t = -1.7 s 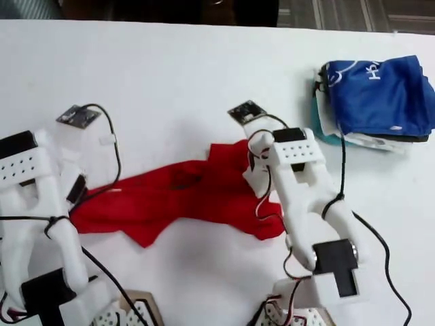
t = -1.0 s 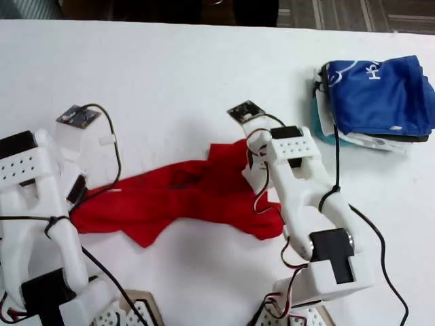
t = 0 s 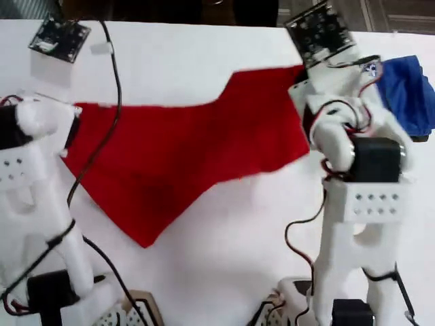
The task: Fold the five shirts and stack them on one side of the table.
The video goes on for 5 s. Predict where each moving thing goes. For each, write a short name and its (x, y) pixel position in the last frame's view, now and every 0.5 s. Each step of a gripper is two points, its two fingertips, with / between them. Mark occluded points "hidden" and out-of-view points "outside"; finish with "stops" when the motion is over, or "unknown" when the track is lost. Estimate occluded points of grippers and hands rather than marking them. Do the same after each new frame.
red shirt: (189, 147) (207, 158) (224, 169) (235, 192) (239, 217) (223, 211) (200, 166) (195, 161) (197, 174) (198, 176) (198, 183)
left gripper: (64, 154)/(60, 151) (44, 150)/(38, 151) (24, 147)/(16, 152) (23, 147)/(13, 149) (33, 165)/(20, 160) (47, 176)/(33, 171) (70, 140)/(64, 137) (81, 115)/(77, 112) (93, 122)/(89, 119) (95, 126)/(91, 123) (90, 144)/(83, 140)
right gripper: (307, 121)/(313, 118) (357, 129)/(363, 128) (406, 137)/(414, 139) (428, 174)/(434, 177) (424, 211)/(433, 212) (384, 195)/(393, 195) (311, 109)/(318, 105) (281, 85)/(286, 82) (271, 101)/(276, 98) (273, 102)/(279, 100) (289, 108)/(302, 102)

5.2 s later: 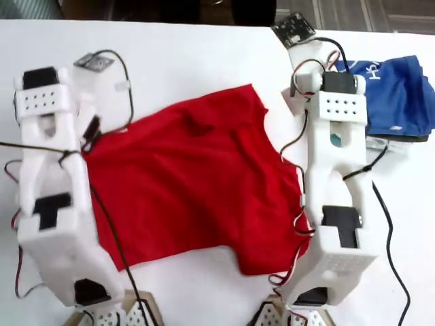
red shirt: (198, 186) (198, 187) (198, 187) (198, 187) (199, 186) (203, 192) (207, 201) (210, 204) (213, 207) (216, 209) (216, 210)
left gripper: (87, 152)/(79, 148) (93, 162)/(88, 159) (93, 162)/(88, 158) (93, 162)/(88, 158) (93, 162)/(88, 158) (94, 174)/(89, 170) (97, 194)/(91, 191) (99, 207)/(88, 202) (101, 217)/(82, 210) (104, 228)/(77, 218) (104, 205)/(78, 193)
right gripper: (296, 111)/(314, 103) (244, 126)/(262, 120) (232, 125)/(250, 120) (240, 125)/(249, 122) (248, 116)/(253, 114) (261, 117)/(267, 116) (279, 129)/(285, 127) (291, 151)/(299, 147) (301, 174)/(313, 168) (311, 198)/(326, 190) (283, 174)/(302, 164)

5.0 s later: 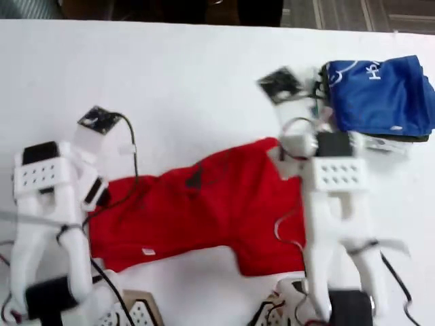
red shirt: (216, 210) (216, 209) (211, 193) stops
left gripper: (104, 205)/(78, 193) (109, 206)/(86, 198) (103, 178)/(85, 170) (108, 196)/(88, 187) (112, 213)/(91, 203) (116, 228)/(93, 217) stops
right gripper: (283, 174)/(302, 164) (257, 173)/(275, 163) (262, 155)/(279, 146) (265, 179)/(281, 170) (267, 204)/(283, 193) (270, 228)/(285, 216) (266, 241)/(280, 229) (261, 245)/(274, 233) (257, 247)/(269, 234) (262, 240)/(271, 232) (258, 249)/(269, 238)

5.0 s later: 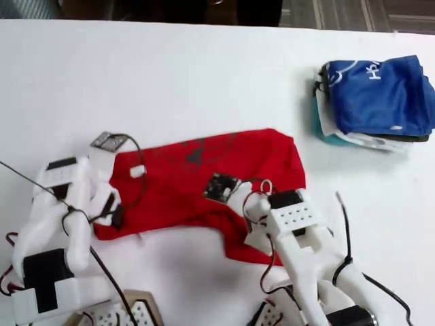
right gripper: (258, 249)/(269, 238) (260, 242)/(270, 234) (262, 236)/(270, 230) (268, 232)/(279, 223) (272, 247)/(283, 238) (274, 247)/(285, 237) (262, 256)/(273, 245) (256, 264)/(267, 252) (255, 265)/(265, 255) (255, 266)/(263, 257) (255, 265)/(261, 257)

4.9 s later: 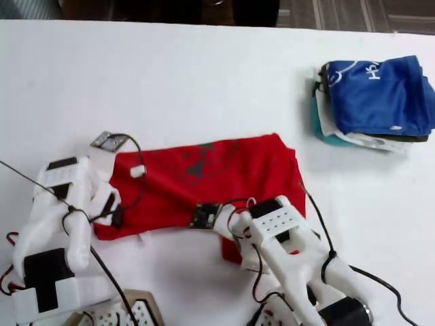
red shirt: (212, 194) (209, 202) (209, 202) (209, 202) (207, 202) (203, 200) (194, 190) (189, 185) stops
right gripper: (255, 267)/(261, 259) (254, 257)/(260, 250) (254, 259)/(262, 247) (253, 276)/(259, 267) (250, 262)/(254, 256) (247, 243)/(251, 238) (247, 199)/(251, 194) (257, 159)/(261, 154) (256, 168)/(261, 162) (252, 189)/(258, 182) (239, 181)/(245, 174)

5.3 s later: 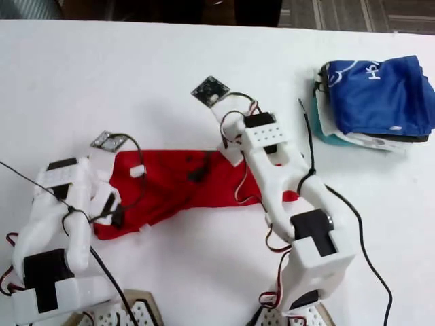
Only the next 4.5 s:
left gripper: (116, 228)/(93, 217) (116, 228)/(93, 217) (116, 228)/(93, 217) (113, 215)/(90, 204) (130, 196)/(109, 182) (168, 222)/(151, 205) (181, 209)/(165, 190) (184, 203)/(170, 186) (184, 214)/(171, 196) (186, 214)/(172, 197)
right gripper: (237, 162)/(243, 156) (253, 169)/(260, 163) (265, 194)/(272, 188) (278, 204)/(285, 197) (301, 198)/(310, 191) (313, 217)/(323, 212) (312, 227)/(321, 223) (307, 237)/(316, 233) stops

